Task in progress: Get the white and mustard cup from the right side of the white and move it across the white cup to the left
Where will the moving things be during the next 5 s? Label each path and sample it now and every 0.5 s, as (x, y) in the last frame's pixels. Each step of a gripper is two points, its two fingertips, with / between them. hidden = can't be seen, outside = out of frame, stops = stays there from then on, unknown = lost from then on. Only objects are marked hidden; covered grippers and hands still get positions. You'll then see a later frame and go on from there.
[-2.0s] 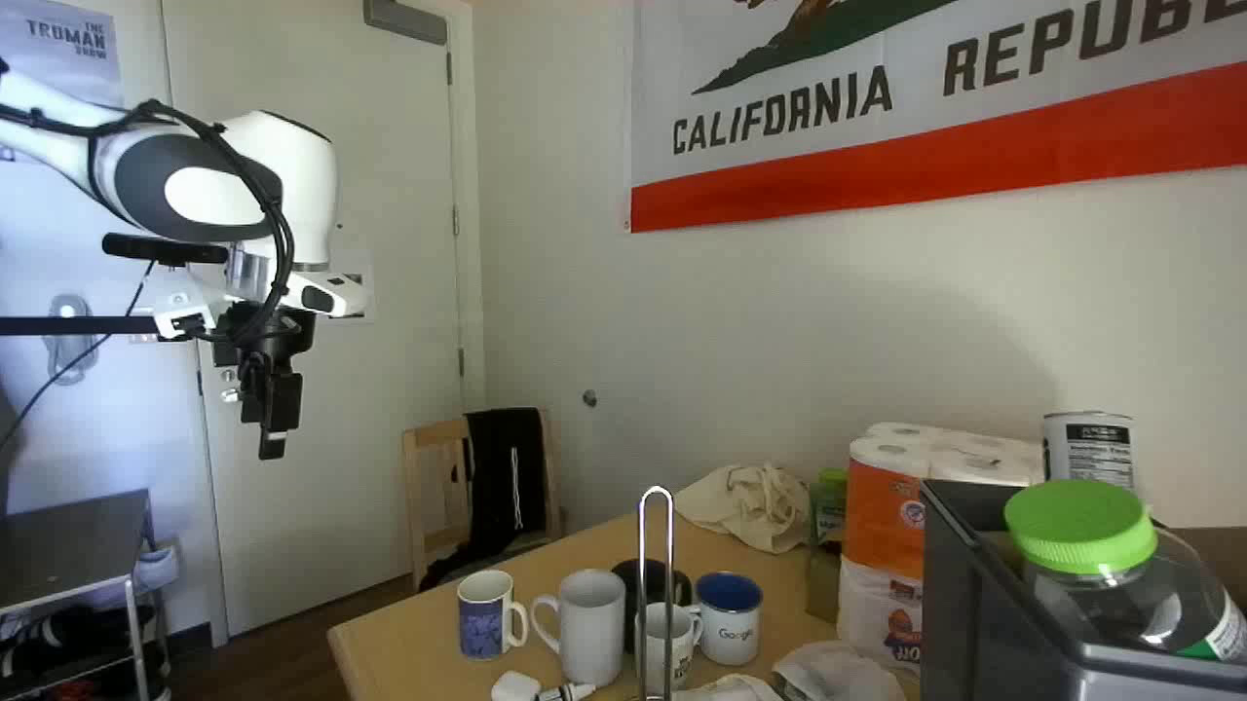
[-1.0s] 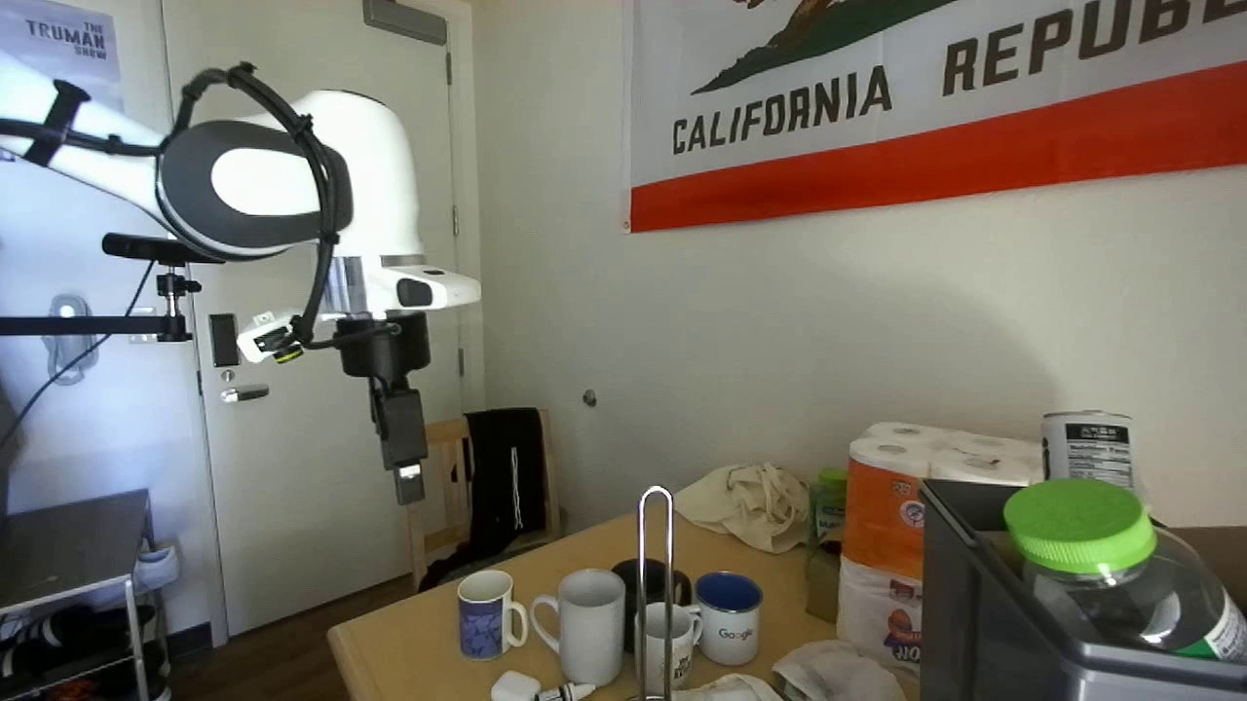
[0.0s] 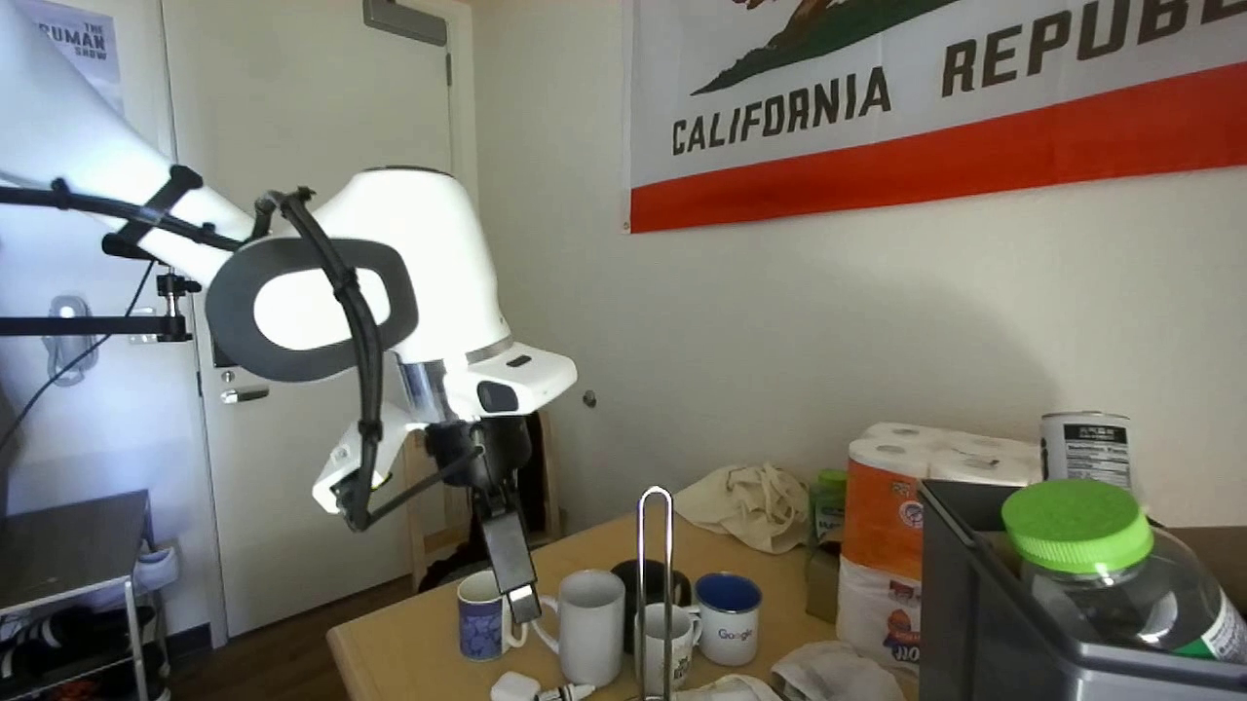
white and mustard cup: hidden hidden hidden hidden hidden hidden (740, 699) (745, 694) (687, 662) (573, 612) (476, 565)
gripper: (530, 610)/(514, 554) outside/(574, 642) outside outside outside outside outside outside (752, 631)/(748, 625) (593, 599)/(590, 594) (506, 568)/(502, 563)

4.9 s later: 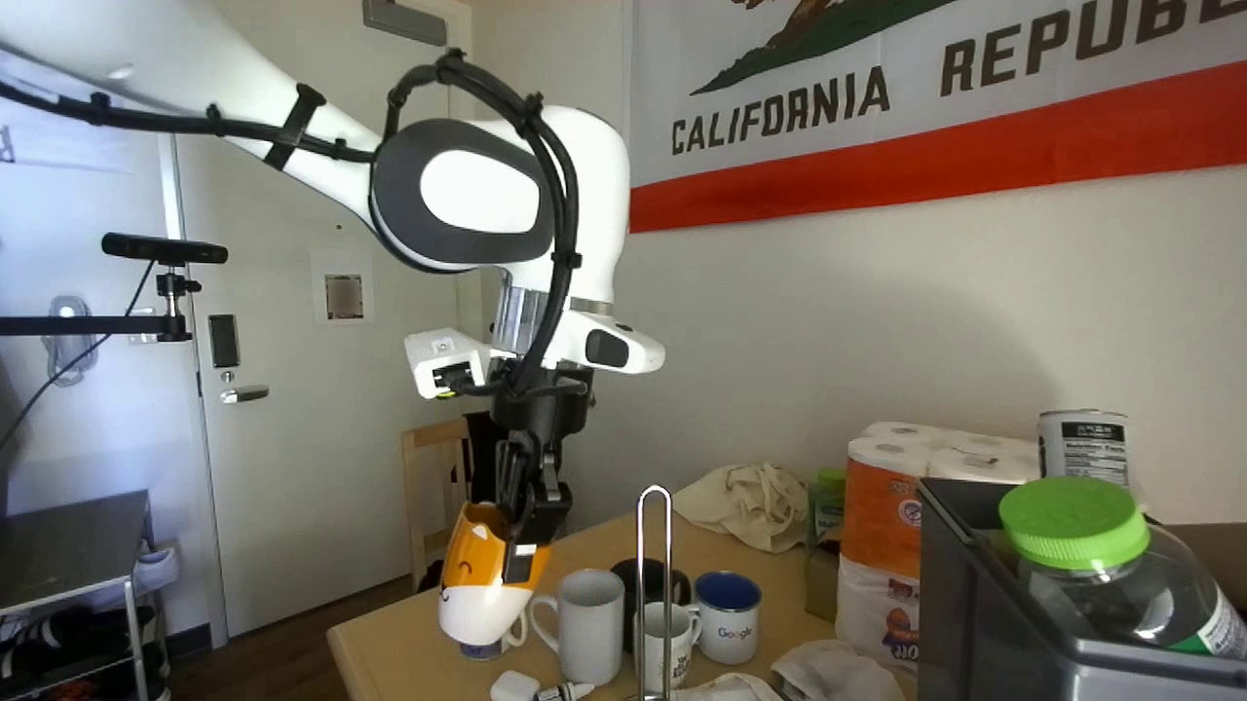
white and mustard cup: (489, 574) (445, 540) (458, 514) (475, 513) (490, 521) (502, 548) (520, 565) (535, 568) stops
gripper: (518, 579)/(516, 573) (477, 544)/(473, 540) (493, 512)/(489, 510) (517, 494)/(512, 492) (523, 514)/(518, 513) (537, 546)/(533, 545) (558, 565)/(553, 564) (577, 561)/(553, 555) (585, 552)/(539, 540) (624, 505)/(577, 496) (661, 481)/(612, 470)

